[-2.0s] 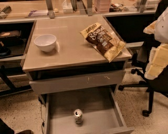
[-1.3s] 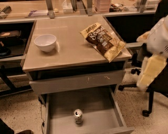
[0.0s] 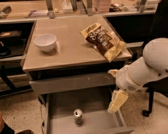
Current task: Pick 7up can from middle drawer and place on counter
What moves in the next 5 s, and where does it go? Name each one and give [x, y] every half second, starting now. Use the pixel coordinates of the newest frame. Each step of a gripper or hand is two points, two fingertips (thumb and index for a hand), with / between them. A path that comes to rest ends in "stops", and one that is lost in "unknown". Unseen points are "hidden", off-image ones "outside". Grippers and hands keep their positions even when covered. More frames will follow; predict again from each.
robot gripper with yellow fingers: [108, 71]/[110, 112] [100, 80]/[101, 117] [95, 85]/[96, 118] [94, 87]/[95, 120] [91, 91]/[91, 122] [87, 95]/[86, 125] [83, 98]/[82, 128] [82, 98]/[81, 128] [81, 98]/[79, 127] [80, 99]/[78, 127] [79, 102]/[77, 130]
human hand: [0, 118]/[1, 112] [3, 111]/[1, 107] outside [2, 111]/[0, 107] [3, 114]/[1, 110] [2, 115]/[0, 111] [1, 114]/[0, 110] [5, 111]/[1, 107] [5, 112]/[2, 108] [4, 113]/[1, 110] [3, 115]/[1, 112]

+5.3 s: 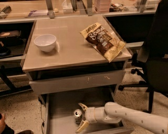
7up can: [78, 116] [78, 117] [77, 120] [77, 120] [77, 120] [77, 119] [77, 115] [78, 110] [80, 107] [81, 103] [83, 95]
robot gripper with yellow fingers: [78, 104]/[76, 132] [78, 107]/[76, 132] [75, 112]/[74, 125] [74, 112]/[74, 125] [74, 112]/[74, 125] [74, 111]/[73, 124] [74, 107]/[73, 120] [76, 102]/[74, 115] [78, 99]/[76, 112] [80, 95]/[77, 108] [81, 87]/[78, 100]

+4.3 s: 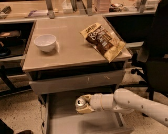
7up can: [81, 106] [82, 98] [83, 93] [83, 86] [81, 71] [82, 60] [83, 49] [83, 47] [83, 42] [83, 36] [81, 35]
robot gripper with yellow fingers: [79, 98]/[76, 111] [81, 90]/[78, 102] [81, 84]/[78, 98] [80, 76]/[77, 91] [78, 61]/[74, 77] [80, 49]/[77, 66] [81, 37]/[79, 55] [81, 35]/[79, 53] [81, 30]/[79, 47] [81, 25]/[78, 41] [79, 24]/[76, 39]

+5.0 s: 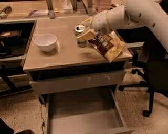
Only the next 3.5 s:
7up can: [81, 35] [77, 36] [73, 37] [71, 39] [70, 41] stops
robot gripper with yellow fingers: [79, 24]/[76, 39] [76, 26]/[72, 38] [72, 27]/[69, 39] [70, 29]/[66, 40] [68, 31]/[65, 41] stops

